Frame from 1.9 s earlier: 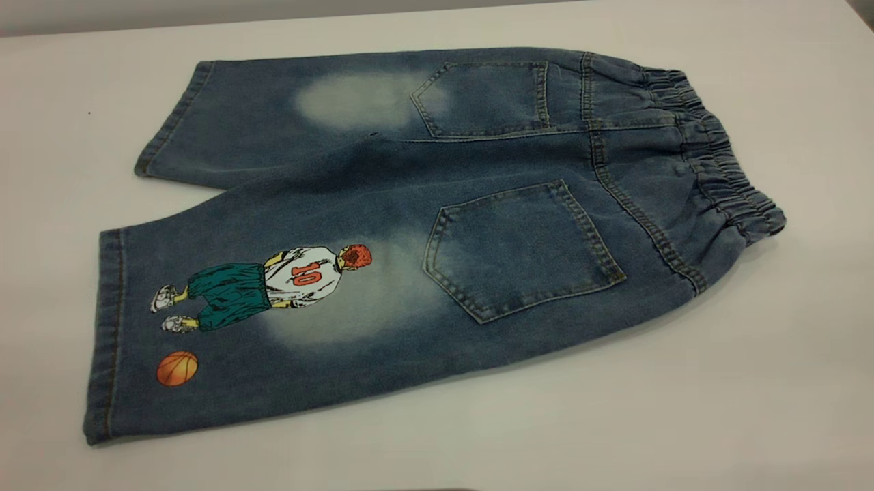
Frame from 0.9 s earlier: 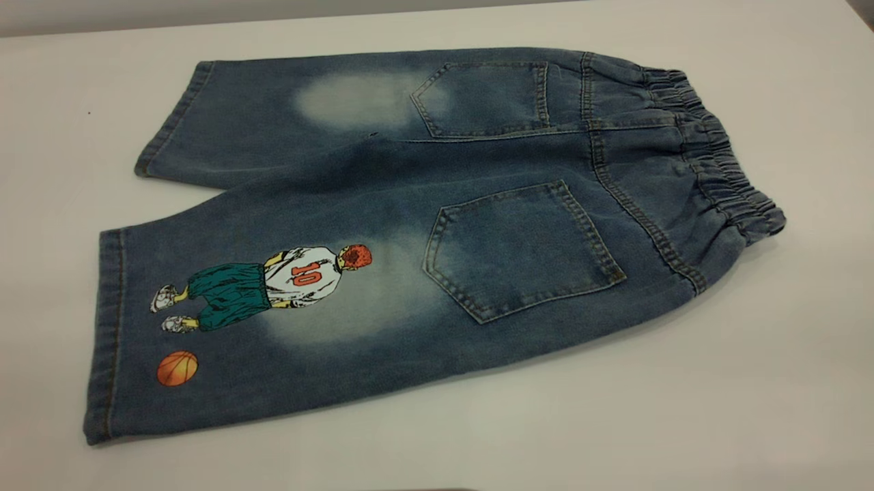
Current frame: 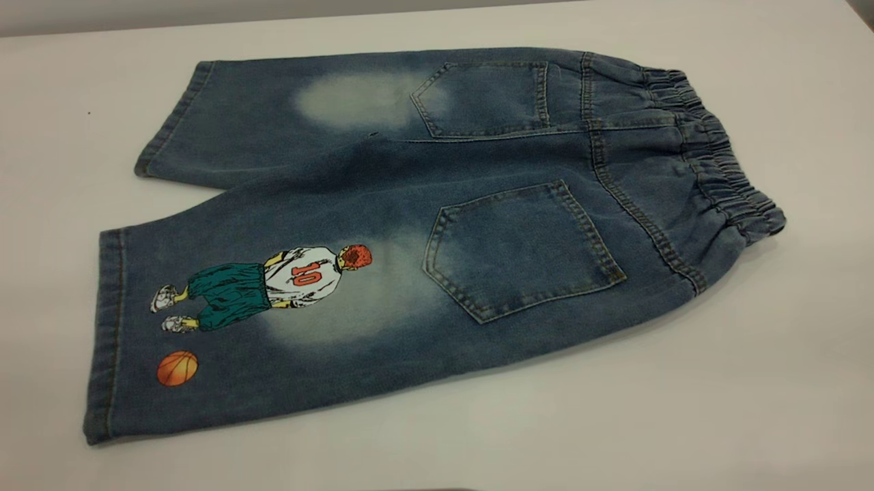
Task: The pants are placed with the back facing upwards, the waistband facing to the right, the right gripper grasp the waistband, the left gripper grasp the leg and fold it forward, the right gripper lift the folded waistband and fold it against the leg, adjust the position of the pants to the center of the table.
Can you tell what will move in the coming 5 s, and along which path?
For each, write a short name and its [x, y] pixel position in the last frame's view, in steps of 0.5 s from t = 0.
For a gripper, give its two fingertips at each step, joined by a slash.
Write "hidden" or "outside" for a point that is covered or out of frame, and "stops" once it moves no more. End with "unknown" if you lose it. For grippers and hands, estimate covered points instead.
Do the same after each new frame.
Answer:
robot's left gripper: outside outside outside outside outside outside outside outside outside [14, 425]/[69, 427] [85, 428]/[135, 437]
robot's right gripper: outside outside outside [774, 132]/[846, 168] [702, 210]/[759, 247] [681, 227]/[733, 260] [707, 232]/[731, 246] [723, 242]/[727, 244] stops

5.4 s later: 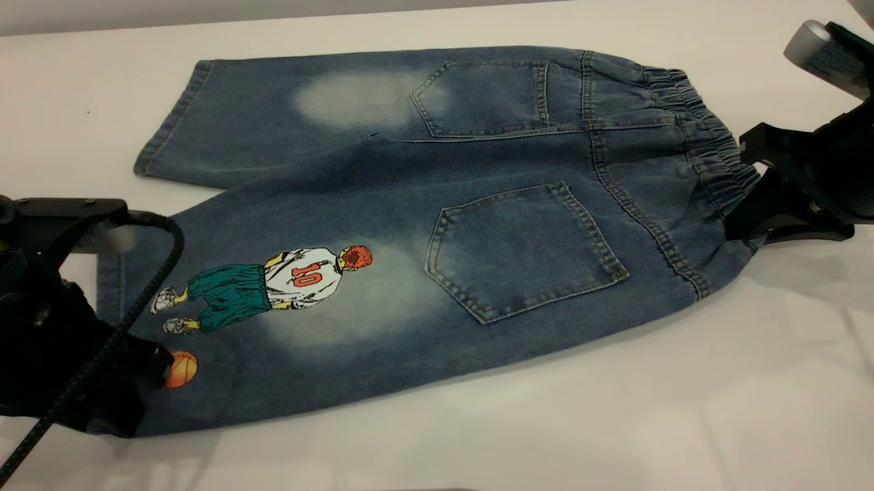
blue denim pants: [423, 229] [430, 202] [425, 172] [398, 137] [406, 114] [405, 98] [402, 87] [409, 79] [428, 84] stops
robot's left gripper: [101, 431]/[121, 434] [84, 375]/[90, 375] [105, 179]/[111, 180] [91, 89]/[97, 89] [167, 58]/[172, 58] [128, 51]/[133, 51] [147, 42]/[152, 42] [157, 56]/[174, 56] [144, 38]/[194, 39] [124, 84]/[177, 85] [132, 93]/[184, 92]
robot's right gripper: [722, 243]/[726, 245] [715, 228]/[719, 230] [714, 113]/[718, 115] [681, 71]/[685, 73] [671, 29]/[674, 31] [683, 25]/[686, 28] outside/[669, 1] outside/[675, 9] outside outside [627, 2]/[657, 39]

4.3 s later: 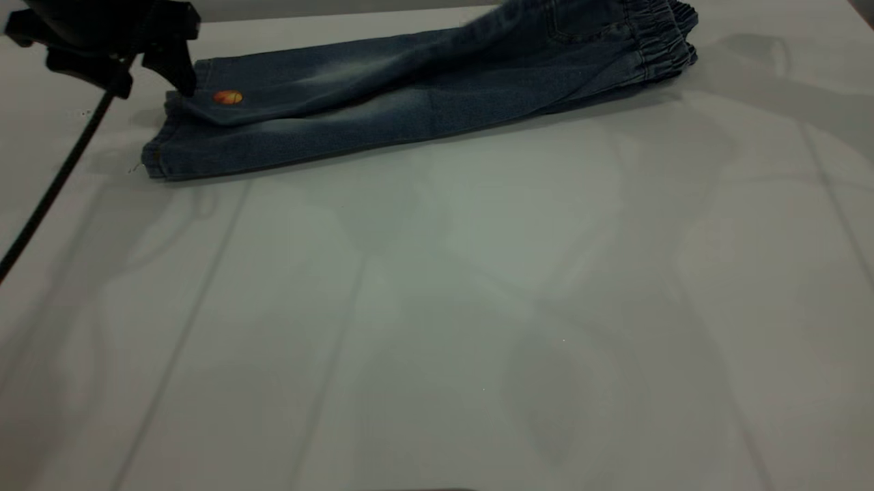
blue denim pants: [430, 82] [423, 83] [423, 83] [423, 83] [419, 83] [404, 85] [392, 86] [374, 84] [363, 87] [348, 90] [329, 92]
robot's left gripper: [134, 82]/[185, 83] [125, 97]/[178, 96] [174, 85]/[226, 85] [208, 81]/[259, 83] [211, 79]/[262, 80] [276, 70]/[325, 71] [362, 67]/[405, 70] [373, 99]/[415, 103] [311, 49]/[355, 51] [188, 90]/[232, 90] [194, 138]/[237, 139]
robot's right gripper: outside [605, 1]/[635, 36] [659, 12]/[696, 42] [648, 17]/[686, 35] [620, 40]/[659, 53] [609, 50]/[612, 52] [600, 45]/[603, 48] outside outside outside outside

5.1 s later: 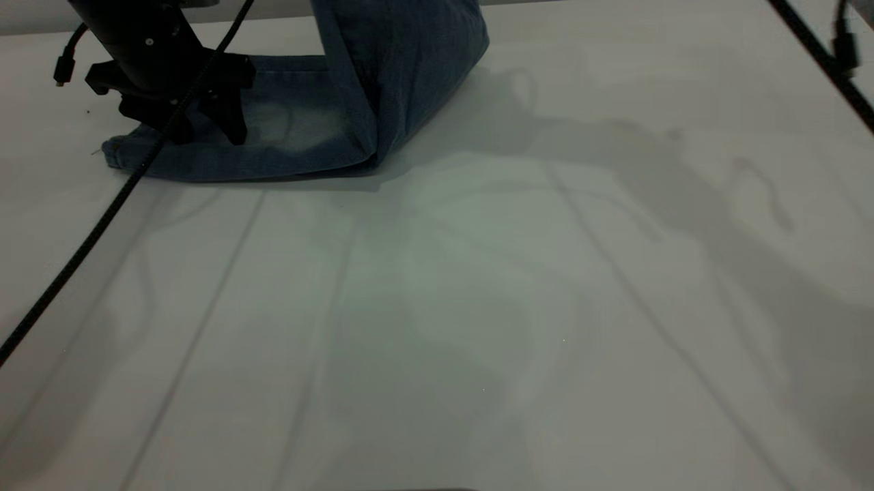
blue denim pants: [325, 93] [312, 99] [292, 106] [280, 119] [280, 119] [281, 119] [321, 126] [353, 130] stops
robot's left gripper: [192, 134]/[234, 135] outside outside outside outside [256, 117]/[267, 136] [322, 157]/[338, 181] [370, 101]/[396, 126] outside outside outside
robot's right gripper: outside outside outside outside [286, 3]/[341, 30] [415, 11]/[468, 26] [446, 8]/[497, 23] outside/[563, 9] outside outside outside

